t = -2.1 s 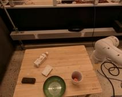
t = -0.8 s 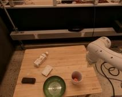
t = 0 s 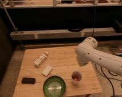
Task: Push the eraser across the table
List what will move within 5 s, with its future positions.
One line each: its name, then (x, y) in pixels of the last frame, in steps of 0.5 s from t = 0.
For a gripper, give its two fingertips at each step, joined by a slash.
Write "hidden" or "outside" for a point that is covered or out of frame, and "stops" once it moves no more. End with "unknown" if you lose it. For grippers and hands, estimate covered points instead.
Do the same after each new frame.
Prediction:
robot's right gripper: (81, 66)/(79, 62) (75, 66)/(73, 62) (70, 68)/(67, 62) (69, 70)/(64, 62) (65, 68)/(62, 65) (60, 70)/(58, 67) (60, 67)/(57, 64) (55, 68)/(53, 66) (46, 66)/(44, 64) (29, 66)/(27, 65) (14, 73)/(12, 72)

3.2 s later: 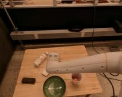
robot's right gripper: (58, 68)/(55, 64) (53, 67)/(51, 66) (39, 66)/(37, 64) (24, 68)/(21, 66) (12, 76)/(9, 74) (15, 76)/(9, 73) (15, 77)/(8, 74) (15, 77)/(9, 74) (16, 76)/(10, 73) (16, 75)/(10, 72) (16, 74)/(10, 72)

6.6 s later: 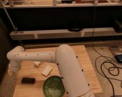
robot's right gripper: (17, 76)/(10, 74) (14, 77)/(13, 77) (16, 80)/(15, 80) (18, 82)/(17, 82) (22, 80)/(19, 80) (22, 79)/(21, 79) (25, 78)/(24, 78) (25, 76)/(24, 76) (21, 75)/(20, 74) (18, 77)/(18, 77) (18, 81)/(17, 81)

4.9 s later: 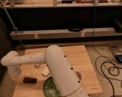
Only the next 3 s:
black eraser: (30, 80) (30, 80) (31, 80) (33, 79) (36, 78) (40, 77) (42, 76)
robot's right gripper: (18, 80)/(17, 80) (19, 84)/(18, 84) (22, 84)/(21, 84) (26, 84)/(25, 84) (30, 83)/(29, 83) (34, 79)/(33, 79) (36, 79)/(36, 79)

